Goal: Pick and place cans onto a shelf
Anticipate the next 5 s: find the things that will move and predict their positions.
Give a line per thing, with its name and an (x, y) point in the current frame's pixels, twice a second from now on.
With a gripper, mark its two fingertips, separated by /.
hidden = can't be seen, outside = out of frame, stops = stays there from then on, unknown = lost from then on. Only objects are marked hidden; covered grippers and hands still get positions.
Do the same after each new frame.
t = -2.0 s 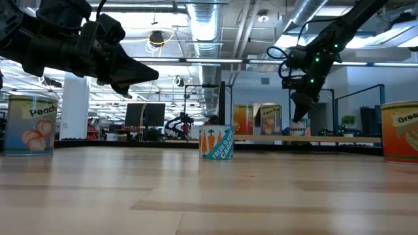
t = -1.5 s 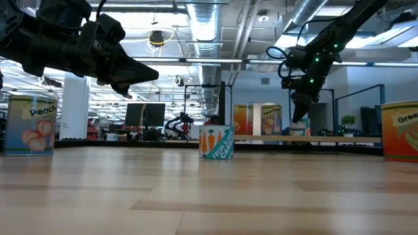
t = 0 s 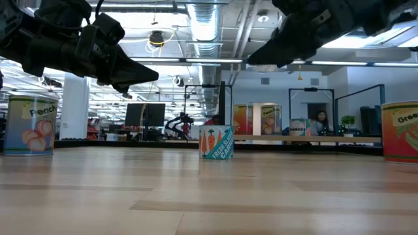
sliced carrots can: (216, 142) (217, 142) (217, 142) (217, 142) (235, 128) (281, 105) (318, 106) (326, 120) (328, 126) (325, 127) (325, 128)
robot's left gripper: (158, 77)/(158, 76) (157, 79)/(157, 79) (157, 79)/(157, 79) (157, 82)/(156, 82) stops
robot's right gripper: (250, 60)/(248, 62) (237, 91)/(235, 93) (232, 92)/(228, 92) (226, 131)/(223, 127) (231, 130)/(230, 129) (285, 84)/(284, 84) (313, 104)/(314, 103) (318, 116)/(319, 116) (315, 121)/(316, 120) (313, 121)/(316, 120) (312, 102)/(316, 102)

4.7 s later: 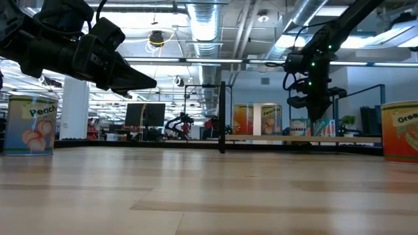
peaches can: (31, 125) (31, 125) (31, 125) (31, 125) (31, 125) (31, 125) (31, 125) (31, 125) (37, 125) (74, 125) (135, 126)
robot's left gripper: (156, 85)/(156, 84) (156, 82)/(156, 82) (157, 81)/(157, 81) (157, 81)/(157, 81) (147, 77)/(147, 77) (75, 79)/(74, 78) (34, 85)/(31, 85) (46, 94)/(42, 97) (42, 104)/(40, 106) (71, 96)/(71, 96) (156, 92)/(156, 92)
robot's right gripper: (312, 119)/(316, 119) (308, 90)/(311, 90) (311, 73)/(311, 73) (355, 71)/(355, 71) (307, 44)/(307, 44) (278, 38)/(278, 38) (260, 73)/(260, 73) (253, 68)/(252, 68) (253, 68)/(252, 68) (253, 64)/(253, 65) (266, 34)/(266, 35)

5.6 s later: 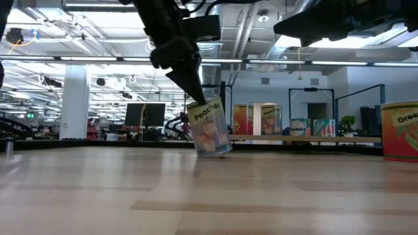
peaches can: (209, 127) (203, 130) (203, 130) (203, 130) (203, 130) (202, 130) (201, 130) (203, 130) (219, 126) (250, 117) (276, 112)
robot's left gripper: (202, 103)/(202, 103) (205, 89)/(205, 89) (190, 47)/(190, 47) (160, 57)/(160, 57) (160, 59)/(160, 59) (159, 61)/(159, 61) (159, 62)/(159, 62) (159, 62)/(159, 62) (158, 65)/(158, 65) (158, 68)/(158, 68) (159, 64)/(159, 64)
robot's right gripper: (274, 30)/(274, 31) (275, 32)/(274, 32) (262, 57)/(261, 57) (221, 76)/(221, 76) (209, 97)/(207, 95) (209, 102)/(208, 101) (206, 93)/(205, 91) (207, 108)/(206, 106) (225, 99)/(225, 99) (272, 82)/(272, 82) (278, 94)/(278, 94)

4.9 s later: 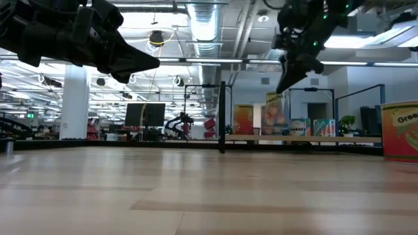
peaches can: (275, 110) (279, 117) stops
robot's left gripper: (159, 64)/(159, 64) (159, 65)/(159, 65) (159, 65)/(159, 65) (159, 65)/(159, 65) (159, 68)/(159, 68) (108, 50)/(108, 50) (125, 53)/(125, 53) (186, 19)/(186, 19) (202, 5)/(202, 5) (203, 14)/(203, 14) (206, 26)/(206, 26)
robot's right gripper: (277, 91)/(277, 91) (277, 97)/(277, 97) (278, 98)/(278, 98) (277, 97)/(277, 96) (270, 75)/(269, 75) (269, 59)/(269, 59) (339, 44)/(339, 44) outside outside outside outside

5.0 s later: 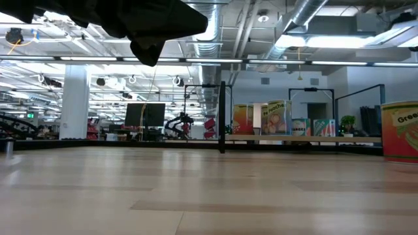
pink and blue can: hidden hidden hidden hidden (331, 61) (321, 98) (315, 118) (312, 125) stops
robot's left gripper: (206, 26)/(206, 26) (206, 26)/(206, 26) (206, 26)/(206, 26) (208, 26)/(208, 26) (225, 46)/(225, 46) (205, 68)/(205, 68) (206, 70)/(206, 70) (206, 72)/(206, 72) (204, 75)/(204, 75) (197, 59)/(197, 59) outside
robot's right gripper: outside outside outside outside (341, 45)/(341, 45) (322, 86)/(322, 86) (315, 111)/(315, 111) (312, 117)/(312, 117) (308, 96)/(307, 95) (285, 53)/(285, 53) (284, 46)/(284, 46)

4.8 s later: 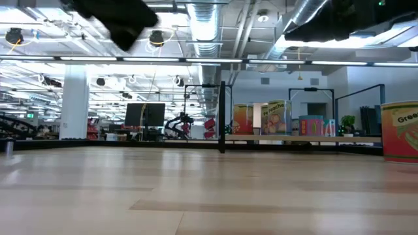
green dotted can: hidden hidden hidden hidden hidden hidden (180, 80) (267, 110) (273, 139) (274, 143) (275, 144)
robot's left gripper: (158, 23)/(158, 23) outside outside outside outside outside (217, 65)/(217, 65) (269, 100)/(269, 100) (276, 119)/(277, 119) (278, 97)/(279, 96) (247, 61)/(247, 61)
robot's right gripper: (286, 37)/(286, 37) (279, 54)/(279, 54) (290, 40)/(290, 40) (314, 22)/(313, 23) (318, 17)/(317, 17) outside outside outside (321, 1)/(321, 1) (324, 18)/(323, 19) (303, 67)/(303, 68)

